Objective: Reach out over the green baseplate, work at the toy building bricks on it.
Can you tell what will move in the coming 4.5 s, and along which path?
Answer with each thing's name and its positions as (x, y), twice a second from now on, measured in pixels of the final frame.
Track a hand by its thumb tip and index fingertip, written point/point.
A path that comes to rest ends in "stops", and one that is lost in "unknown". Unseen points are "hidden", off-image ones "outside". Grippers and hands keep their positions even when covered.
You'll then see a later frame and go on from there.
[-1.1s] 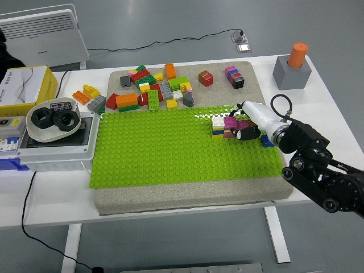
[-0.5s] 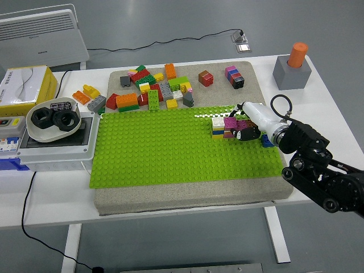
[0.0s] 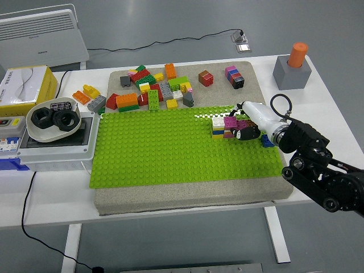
white and black robot hand: (231, 130)/(229, 116) (230, 128)/(227, 112) (226, 128)/(226, 109) (218, 134)/(227, 111) (218, 139)/(228, 117) (218, 141)/(229, 120) (219, 135)/(231, 112) (225, 106)/(245, 71) (276, 122)/(283, 105) (291, 115)/(300, 102)

